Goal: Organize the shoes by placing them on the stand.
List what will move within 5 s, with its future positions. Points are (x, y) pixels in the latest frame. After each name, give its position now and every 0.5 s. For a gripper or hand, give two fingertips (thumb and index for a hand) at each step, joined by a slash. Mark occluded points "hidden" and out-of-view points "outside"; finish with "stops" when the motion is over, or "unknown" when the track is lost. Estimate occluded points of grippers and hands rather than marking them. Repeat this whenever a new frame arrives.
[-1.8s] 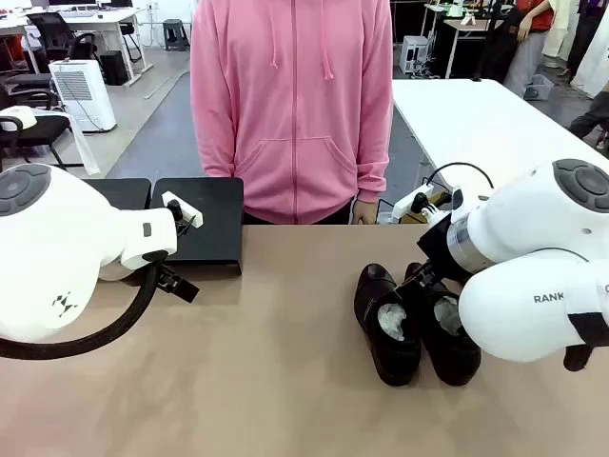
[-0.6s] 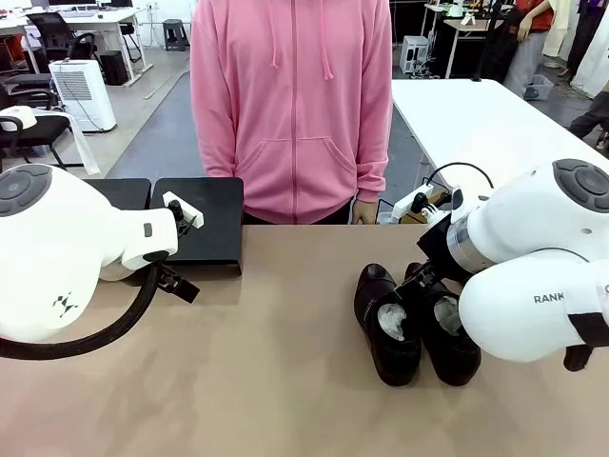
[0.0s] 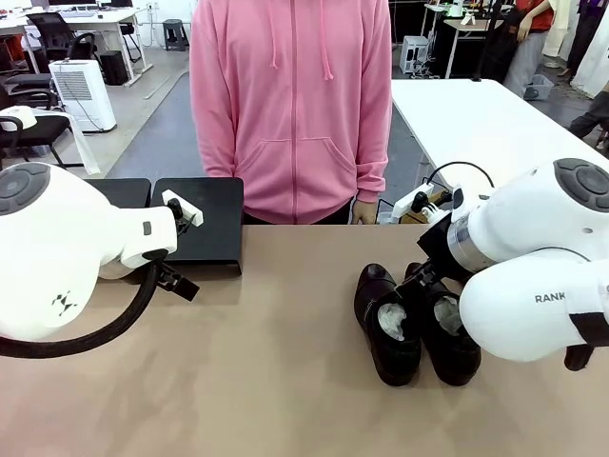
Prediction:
black leather shoe: hidden (481, 272) (481, 272) (481, 272) (432, 226) (371, 168) (338, 142) (324, 140) (323, 134) (328, 131) (330, 130)
brown wooden shoe brush: hidden hidden hidden hidden hidden hidden hidden (247, 175) (306, 115) (313, 111) (313, 113)
hand on the left: outside outside outside outside outside outside outside (248, 169)/(244, 182) (315, 99)/(307, 119) (324, 95)/(314, 115) (325, 98)/(314, 118)
hand on the right: (355, 224)/(364, 230) (355, 224)/(364, 230) (399, 238)/(425, 236) (442, 253)/(487, 243) (405, 215)/(442, 216) (347, 163)/(370, 182) (321, 136)/(335, 166) (319, 133)/(324, 162) (322, 129)/(325, 156) (330, 125)/(332, 151) (334, 124)/(336, 149)
robot's left gripper: (193, 293)/(159, 271) (172, 249)/(134, 233) (130, 212)/(92, 202) (83, 199)/(45, 198) stops
robot's right gripper: (431, 267)/(400, 292) (467, 229)/(431, 251) (559, 213)/(522, 224) outside/(577, 207) outside/(577, 208) outside/(577, 208) (562, 214)/(527, 220) (493, 260)/(453, 274) (498, 256)/(457, 268) (459, 275)/(414, 290) (438, 310)/(400, 320)

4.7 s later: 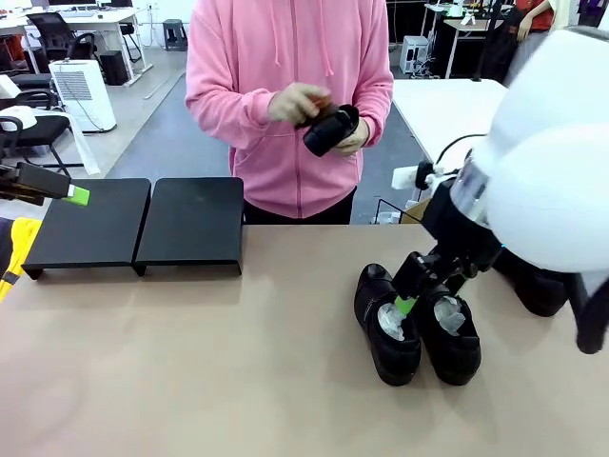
black leather shoe: (387, 326) (387, 326) (387, 326) (387, 326) (387, 326) (385, 326) (373, 317) (353, 303) (333, 288) (334, 304) (262, 350)
black leather shoe: (330, 129) (329, 131) (329, 132) (332, 130) (342, 123) (342, 118) (341, 124) (342, 136) (344, 149) (339, 150) (338, 154)
brown wooden shoe brush: (315, 109) (312, 115) (310, 121) (312, 120) (322, 109) (321, 103) (321, 107) (323, 118) (325, 129) stops
hand on the left: (328, 93)/(317, 113) (324, 101)/(312, 121) (319, 108)/(307, 128) (320, 107)/(309, 127) (329, 95)/(320, 115) (327, 92)/(320, 114) (326, 99)/(325, 116) (328, 109)/(336, 118) (330, 119)/(347, 121) stops
hand on the right: (333, 124)/(335, 149) (334, 124)/(336, 149) (335, 125)/(337, 150) (337, 125)/(339, 149) (342, 122)/(340, 146) (348, 130)/(341, 146) (351, 132)/(345, 145) (354, 128)/(353, 143) (356, 124)/(361, 142) (351, 124)/(354, 143) (352, 127)/(361, 149)
robot's right gripper: (450, 292)/(403, 306) (434, 313)/(404, 319) (433, 311)/(405, 313) (428, 321)/(400, 322) (422, 335)/(395, 335) (412, 339)/(399, 339) (405, 334)/(403, 334) (369, 298)/(367, 298) (361, 303)/(359, 303) (354, 326)/(352, 326) (283, 360)/(281, 360)

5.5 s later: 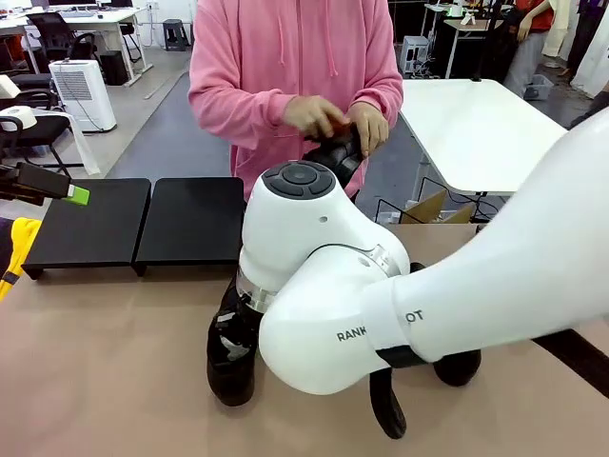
black leather shoe: (335, 157) (342, 155) (349, 153) (345, 149) (345, 134) (362, 118) (375, 118) (378, 125) (384, 125) (380, 111) (379, 112)
brown wooden shoe brush: (328, 131) (326, 136) (324, 141) (315, 141) (314, 128) (326, 117) (330, 117) (332, 115) (330, 111) (339, 106) (339, 104)
hand on the left: (330, 121)/(346, 122) (328, 127)/(344, 131) (325, 133)/(341, 140) (321, 134)/(323, 145) (321, 116)/(316, 130) (327, 106)/(333, 118) (338, 103)/(333, 124) (344, 103)/(335, 123) (344, 100)/(335, 120) (350, 97)/(342, 118) (350, 91)/(342, 112)
hand on the right: (351, 127)/(364, 153) (347, 127)/(360, 152) (343, 128)/(356, 150) (346, 126)/(357, 145) (356, 117)/(364, 146) outside (352, 133)/(395, 147) (357, 138)/(377, 153) (363, 137)/(400, 159) (359, 124)/(384, 150) (359, 129)/(390, 149)
robot's left gripper: (84, 199)/(45, 197) (84, 199)/(45, 197) (84, 199)/(45, 197) (84, 199)/(45, 197) (84, 199)/(45, 197) (98, 202)/(60, 200) (161, 233)/(110, 238) (163, 238)/(111, 242) (242, 321)/(184, 319) (282, 341)/(224, 337) (302, 366)/(248, 359)
robot's right gripper: (251, 352)/(249, 352) (257, 349)/(238, 347) (279, 343)/(234, 338) (291, 343)/(236, 339) (289, 343)/(234, 339) (334, 308)/(279, 295) (436, 279)/(378, 253) (440, 279)/(382, 253) (519, 268)/(460, 235) (512, 271)/(452, 239) (512, 271)/(452, 239)

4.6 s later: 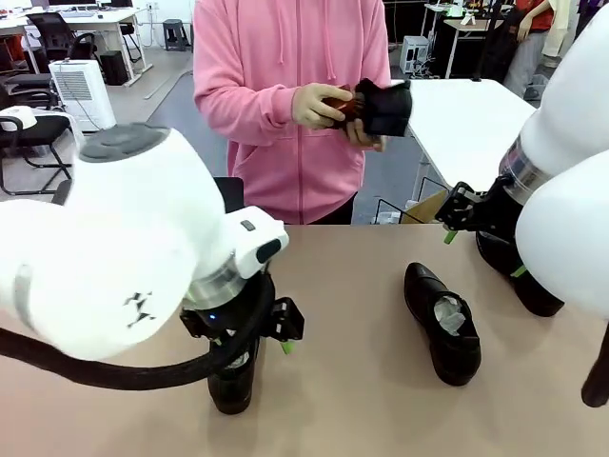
black leather shoe: (237, 347) (237, 347) (237, 347) (239, 347) (242, 347) (244, 337) (202, 295) (113, 238) (77, 218) (70, 205) (54, 188)
black leather shoe: (380, 109) (379, 113) (378, 119) (370, 128) (369, 134) (389, 133) (397, 127) (399, 126) (396, 131) (377, 137) (375, 144)
brown wooden shoe brush: (341, 105) (339, 104) (336, 107) (341, 108) (350, 108) (343, 121) (343, 125) (340, 127) (344, 122) (351, 117) (347, 124)
hand on the left: (351, 96)/(344, 117) (349, 90)/(342, 111) (349, 90)/(340, 109) (359, 92)/(350, 107) (368, 95)/(359, 109) (359, 112)/(349, 127) (350, 115)/(348, 133) (343, 112)/(352, 127) (352, 107)/(354, 122) (369, 103)/(361, 121) (367, 110)/(358, 125)
hand on the right: (358, 122)/(381, 149) (359, 130)/(393, 149) (367, 124)/(405, 146) (379, 104)/(410, 139) (381, 105)/(413, 141) (380, 113)/(424, 152) (383, 121)/(415, 156) (387, 125)/(410, 153) (380, 110)/(412, 162) (381, 110)/(406, 159) (383, 117)/(413, 156)
robot's left gripper: (289, 345)/(232, 342) (302, 368)/(250, 360) (300, 361)/(249, 352) (297, 361)/(256, 357) (277, 363)/(262, 362) (265, 359)/(263, 358) (227, 308)/(225, 308) (101, 247)/(99, 247) (84, 230)/(82, 230) (76, 215)/(74, 215) (57, 209)/(56, 209)

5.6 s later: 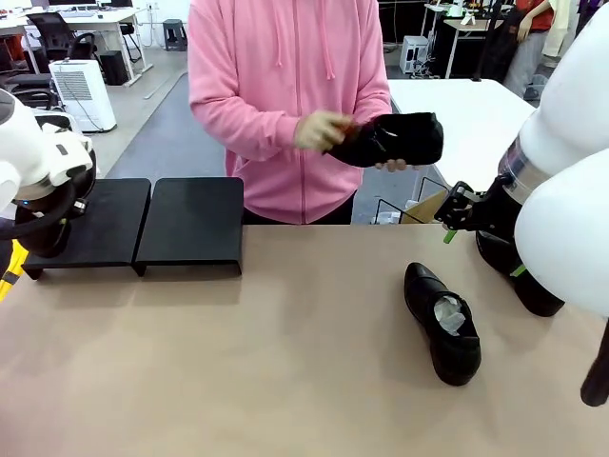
black leather shoe: (55, 201) (54, 208) (57, 211) stops
black leather shoe: (387, 140) (373, 138) (381, 135) (378, 136) (379, 144) (410, 176) (466, 253) (477, 274) (477, 274) (477, 274) hidden
brown wooden shoe brush: (339, 131) (338, 127) (333, 128) (310, 133) (270, 147) (277, 155) (296, 161) (298, 164) (287, 163) (277, 163) (284, 160)
hand on the left: (351, 121)/(343, 139) (339, 110)/(341, 120) (334, 114)/(338, 130) (310, 118)/(315, 136) (270, 132)/(272, 154) (278, 142)/(280, 164) (298, 147)/(297, 170) (300, 149)/(299, 173) (289, 149)/(290, 173) (278, 149)/(281, 173) (285, 147)/(287, 171)
hand on the right: (381, 117)/(415, 167) (388, 116)/(373, 159) (377, 108)/(366, 155) (371, 109)/(365, 156) (369, 118)/(367, 154) (392, 156)/(414, 150) (447, 212)/(479, 223) (462, 247)/(494, 243) (412, 234)/(431, 235) (362, 221)/(368, 227) outside
robot's left gripper: (63, 217)/(61, 217) (60, 222)/(59, 222) (63, 223)/(61, 222) (72, 219)/(51, 215) (74, 216)/(49, 212) (75, 218)/(50, 214) (86, 213)/(61, 209) (91, 213)/(63, 213) (88, 257)/(62, 253) (81, 284)/(58, 277) (81, 283)/(58, 277)
robot's right gripper: (511, 271)/(452, 238) (511, 271)/(452, 238) (511, 271)/(452, 238) (511, 271)/(452, 238) (511, 271)/(452, 238) (511, 271)/(452, 238) (511, 271)/(452, 238) (511, 271)/(451, 239) (511, 271)/(452, 239) (507, 290)/(443, 267) (477, 319)/(418, 313)

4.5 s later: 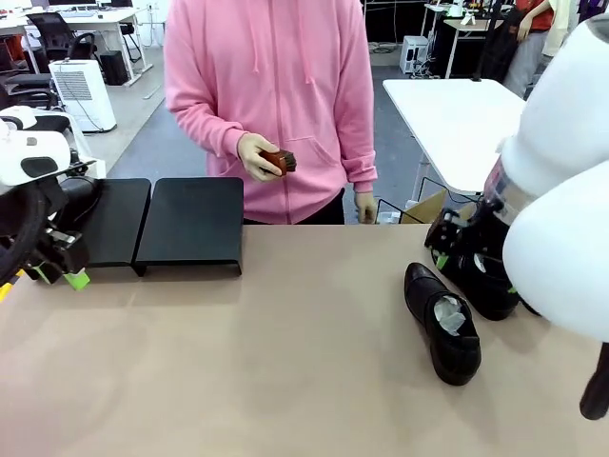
black leather shoe: (444, 324) (444, 324) (444, 324) (444, 324) (444, 324) (444, 324) (443, 323) (442, 323) (442, 323) (424, 311) (406, 299)
black leather shoe: (526, 270) hidden hidden hidden hidden (452, 158) (404, 146) (357, 135) (309, 123) (322, 120) (336, 116)
brown wooden shoe brush: (277, 163) (284, 160) (290, 158) (294, 156) (287, 157) (290, 159) (288, 140) (286, 120) (285, 101) (296, 104) (306, 108)
hand on the left: (278, 149)/(281, 173) (285, 147)/(287, 171) (292, 145)/(293, 169) (296, 143)/(295, 167) (289, 146)/(285, 169) (291, 147)/(290, 170) (289, 125)/(287, 148) (287, 103)/(285, 126) (285, 82)/(282, 104) (298, 86)/(293, 107) (312, 89)/(304, 111)
hand on the right: (362, 221)/(368, 227) outside outside outside outside (433, 140)/(454, 143) (396, 141)/(406, 145) (358, 142)/(358, 147) (321, 143)/(310, 149) (331, 140)/(321, 146) (342, 136)/(331, 143)
robot's right gripper: (507, 290)/(443, 267) (477, 319)/(418, 313) (463, 320)/(409, 319) (467, 316)/(410, 319) (476, 309)/(416, 313) (456, 301)/(404, 304) (440, 313)/(392, 316) (435, 330)/(392, 333) (426, 333)/(407, 335) (424, 333)/(422, 333) (419, 319)/(417, 319)

